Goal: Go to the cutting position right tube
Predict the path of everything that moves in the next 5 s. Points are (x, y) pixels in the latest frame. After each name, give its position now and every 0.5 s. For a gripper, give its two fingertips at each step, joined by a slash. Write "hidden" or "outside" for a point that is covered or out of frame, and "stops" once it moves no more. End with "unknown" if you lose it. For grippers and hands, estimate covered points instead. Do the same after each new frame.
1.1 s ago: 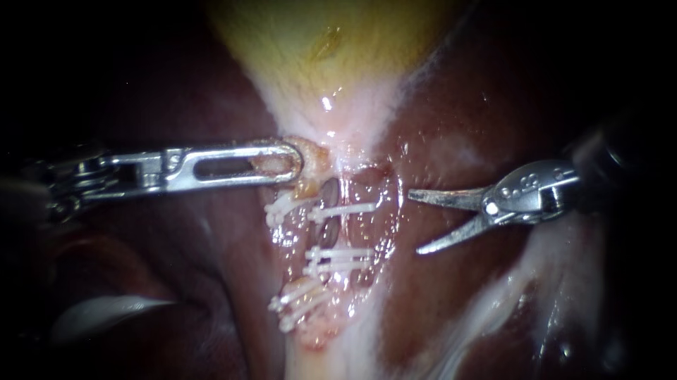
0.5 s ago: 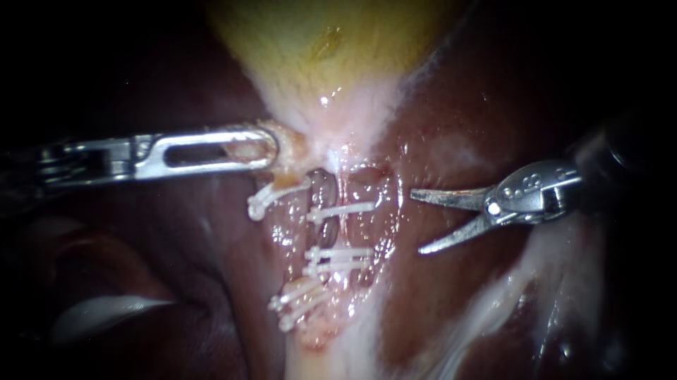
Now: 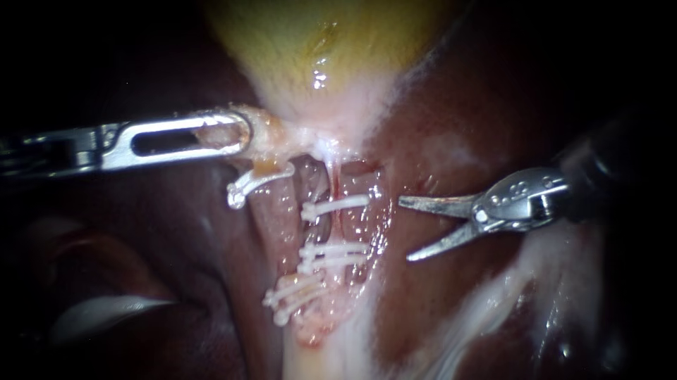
right gripper: (399, 201)/(407, 259) (361, 206)/(359, 259) (338, 212)/(338, 260) (322, 216)/(325, 262) (331, 221)/(333, 265) (342, 219)/(342, 261) (356, 214)/(350, 253) (354, 214)/(343, 251) (339, 219)/(324, 253) (324, 224)/(309, 258) (297, 223)/(297, 262)

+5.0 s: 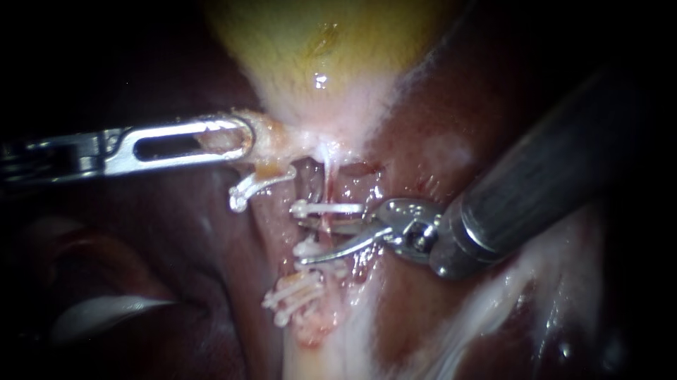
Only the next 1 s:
thin reddish tube with white clips: (326, 222) (310, 220) (304, 217)
right gripper: (297, 223)/(297, 262) (267, 218)/(273, 259) (258, 214)/(262, 252)

